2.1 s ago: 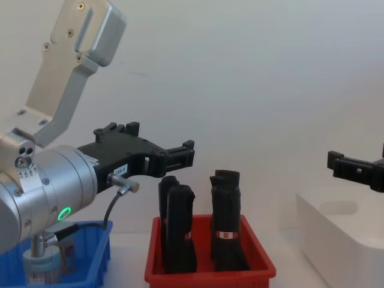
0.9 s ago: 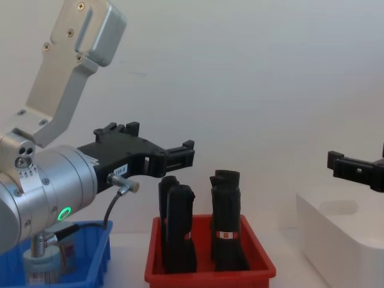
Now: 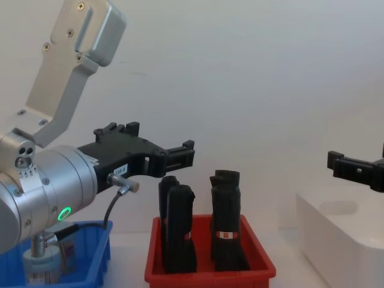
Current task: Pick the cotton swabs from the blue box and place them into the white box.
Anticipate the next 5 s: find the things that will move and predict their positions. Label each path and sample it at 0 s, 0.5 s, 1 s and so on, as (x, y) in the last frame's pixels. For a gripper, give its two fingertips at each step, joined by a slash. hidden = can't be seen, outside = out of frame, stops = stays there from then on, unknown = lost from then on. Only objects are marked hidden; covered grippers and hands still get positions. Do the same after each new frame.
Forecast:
cotton swab jar with blue lid: (43, 272) (43, 272) (43, 272) (43, 272) (43, 272) (42, 272) (42, 272) (41, 272) (44, 264) (49, 254) (59, 226)
left gripper: (134, 128)/(190, 148) (119, 131)/(175, 148) (92, 149)/(147, 164) (64, 175)/(118, 187) (39, 201)/(93, 210) (30, 217)/(79, 224) (29, 229)/(71, 233) (27, 240)/(63, 242) (32, 233)/(65, 235) (37, 221)/(68, 223) (49, 194)/(79, 196)

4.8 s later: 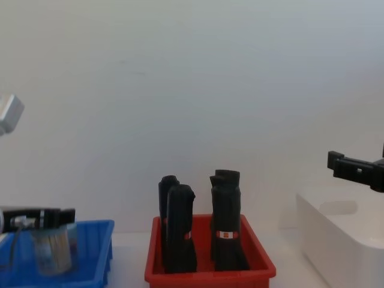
cotton swab jar with blue lid: (52, 248) (70, 194) (104, 162) (148, 140) (166, 132) (180, 125) (183, 124) stops
left gripper: (41, 214)/(70, 215) (62, 163)/(92, 166) (98, 129)/(128, 133) (148, 104)/(174, 109) (167, 96)/(192, 100) (182, 90)/(207, 91) (185, 88)/(210, 90) stops
right gripper: (332, 160)/(383, 151) (332, 160)/(383, 151) (332, 160)/(383, 151) (332, 160)/(383, 151) (332, 160)/(383, 151) (328, 161)/(381, 151) (302, 165)/(355, 152) (263, 156)/(309, 140) (225, 149)/(269, 133) (195, 148)/(237, 132) (181, 147)/(217, 133)

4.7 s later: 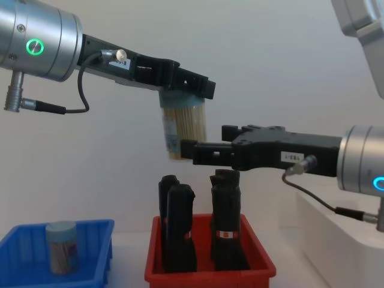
cotton swab jar with blue lid: (183, 124) (183, 124) (183, 123) (183, 122) (182, 121) (193, 127) (231, 130) (293, 127) (356, 123) (383, 149) hidden
left gripper: (185, 88)/(211, 90) (185, 88)/(211, 90) (184, 88)/(211, 90) (179, 87)/(213, 90) (169, 86)/(217, 90) stops
right gripper: (185, 149)/(227, 133) (178, 146)/(210, 134) (171, 143)/(197, 133) (168, 140)/(193, 131) (168, 139)/(193, 130) (178, 146)/(204, 136) (216, 151)/(242, 142) (276, 146)/(305, 139) (337, 142)/(367, 135) (374, 175)/(383, 168) (383, 197)/(383, 190)

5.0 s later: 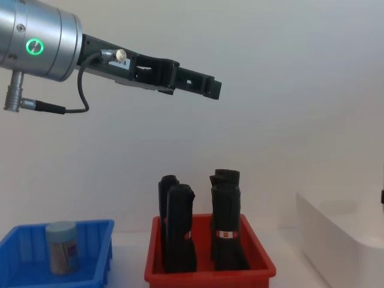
left gripper: (169, 86)/(217, 90) (169, 86)/(217, 90) (169, 86)/(217, 90) (167, 88)/(216, 93) (162, 97)/(210, 106) (156, 107)/(205, 120) (148, 116)/(199, 133) (139, 125)/(193, 144) (134, 129)/(190, 148) stops
right gripper: (383, 197)/(383, 190) (382, 197)/(383, 190) (381, 198)/(383, 191) (376, 196)/(383, 188) (361, 184)/(383, 177) (347, 173)/(383, 165) (336, 164)/(383, 155) (332, 160)/(383, 151) (332, 160)/(383, 151) (332, 160)/(383, 151) (308, 167)/(356, 156)

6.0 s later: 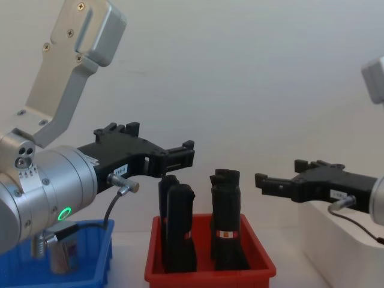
black bag roll with red label: (228, 230) (228, 230) (228, 230) (228, 230) (229, 225) (230, 220) (247, 182) (271, 142) (316, 128) (362, 143) (379, 174)
right gripper: (259, 181)/(299, 166) (238, 199)/(274, 183) (225, 208)/(259, 192) (214, 210)/(245, 195) (216, 202)/(242, 190) (218, 194)/(239, 185) (239, 158)/(259, 148) (268, 119)/(288, 109) (312, 103)/(336, 94) (356, 115)/(379, 109) (372, 132)/(383, 126)

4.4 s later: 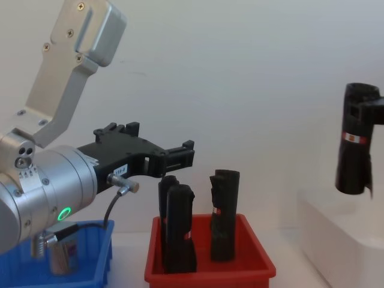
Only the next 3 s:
black bag roll with red label: (357, 139) (380, 160) (374, 230) (371, 241) (369, 248) stops
right gripper: (352, 111)/(378, 104) (373, 131)/(383, 125) (369, 135)/(383, 128) stops

